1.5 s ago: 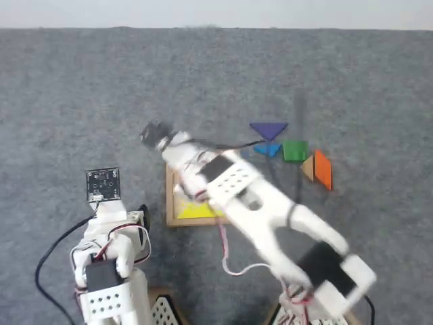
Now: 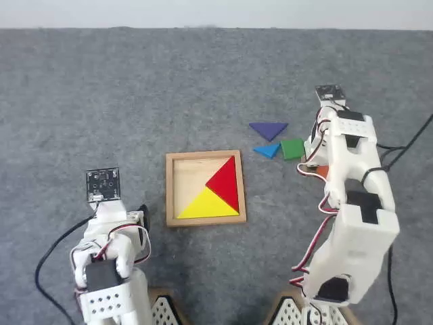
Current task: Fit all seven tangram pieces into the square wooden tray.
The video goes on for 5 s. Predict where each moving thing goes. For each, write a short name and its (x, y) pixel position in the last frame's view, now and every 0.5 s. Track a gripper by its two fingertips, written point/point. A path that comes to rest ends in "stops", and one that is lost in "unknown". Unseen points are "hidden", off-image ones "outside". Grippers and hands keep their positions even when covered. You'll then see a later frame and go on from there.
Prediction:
orange parallelogram: (323, 169) (284, 166) (244, 163) (211, 161) (207, 162) (203, 173) hidden hidden (206, 166) (206, 165) (208, 163)
right gripper: (313, 166)/(332, 163) (277, 166)/(293, 161) (241, 167)/(253, 158) (210, 167)/(221, 156) (202, 165)/(216, 159) (206, 179)/(206, 165) (202, 175)/(210, 162) (204, 174)/(209, 160) (206, 174)/(208, 159) (206, 172)/(208, 157) (206, 170)/(208, 155)

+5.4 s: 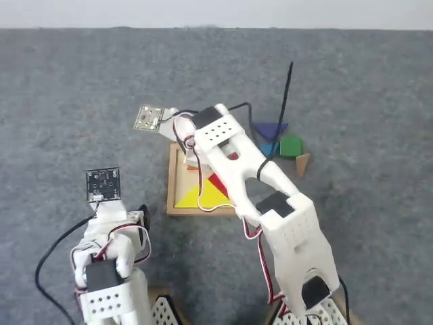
orange parallelogram: (208, 162) (213, 159) (216, 156) stops
right gripper: (205, 168)/(207, 153) (211, 164)/(214, 150) (233, 135)/(240, 124) (267, 146)/(279, 139) (287, 164)/(300, 158) (295, 165)/(310, 161) (302, 166)/(317, 162) (302, 165)/(317, 161) (302, 164)/(317, 159) (303, 164)/(316, 159) (297, 166)/(312, 162)

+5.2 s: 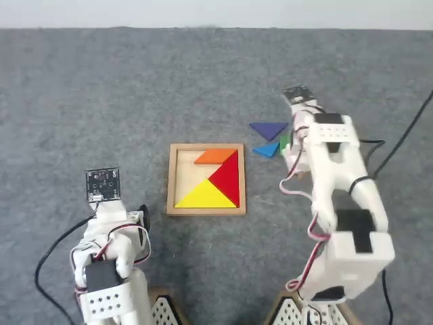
small tan triangle: (304, 170) (304, 170) (302, 170) (302, 170) hidden hidden hidden hidden hidden hidden (207, 172)
right gripper: (294, 167)/(310, 163) (287, 167)/(303, 162) (293, 170)/(311, 169) (295, 171)/(310, 170) (293, 166)/(307, 165) (288, 167)/(302, 167) (287, 163)/(301, 166) (283, 157)/(297, 161) (279, 151)/(293, 155) (222, 157)/(237, 156) (207, 166)/(222, 167)

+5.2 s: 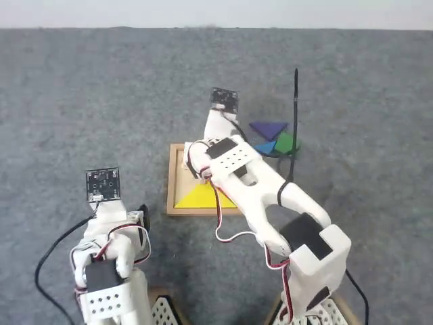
right gripper: (201, 169)/(216, 171) (212, 155)/(229, 157) (201, 178)/(213, 169) (202, 180)/(211, 171) (210, 177)/(217, 170) (222, 180)/(228, 176) (222, 182)/(226, 178) (218, 180)/(223, 176) (210, 179)/(214, 175) (206, 175)/(210, 171) (200, 178)/(204, 174)

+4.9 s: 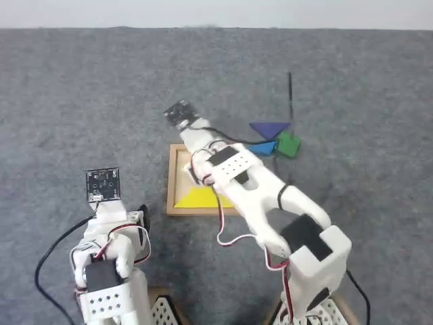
small tan triangle: hidden hidden (192, 183) (188, 187) (184, 190) (184, 190) (184, 190) (184, 189) (185, 184) (185, 180) (184, 174)
left gripper: (112, 218)/(119, 217) (112, 218)/(119, 217) (112, 218)/(119, 217) (112, 218)/(119, 217) (112, 218)/(119, 217) (123, 214)/(129, 214) (147, 207)/(153, 209) (163, 200)/(169, 204) (171, 188)/(176, 192) (179, 176)/(184, 180) (182, 162)/(188, 166)
right gripper: (202, 176)/(206, 171) (190, 188)/(193, 183) (207, 185)/(211, 181) (204, 181)/(208, 176) (238, 188)/(242, 184) (301, 204)/(307, 202) (314, 218)/(320, 217) stops

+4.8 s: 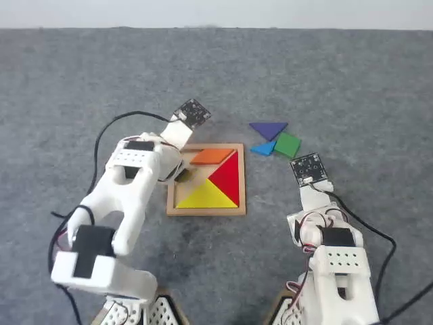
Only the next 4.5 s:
orange parallelogram: (212, 156) (211, 156) (211, 156) (203, 156) (196, 156) stops
small tan triangle: (185, 177) (183, 170) (182, 169) (179, 175) (176, 182) (177, 185) (177, 188) (178, 191) (185, 182) (183, 181)
large red triangle: (228, 179) (227, 179) (227, 179) (222, 175) (217, 171) stops
left gripper: (183, 169)/(189, 173) (181, 151)/(187, 155) (173, 149)/(179, 152) (168, 164)/(174, 168) (166, 181)/(172, 185) (172, 190)/(178, 194) (179, 199)/(184, 203) (181, 195)/(187, 199) (191, 175)/(197, 179) (183, 173)/(188, 177)

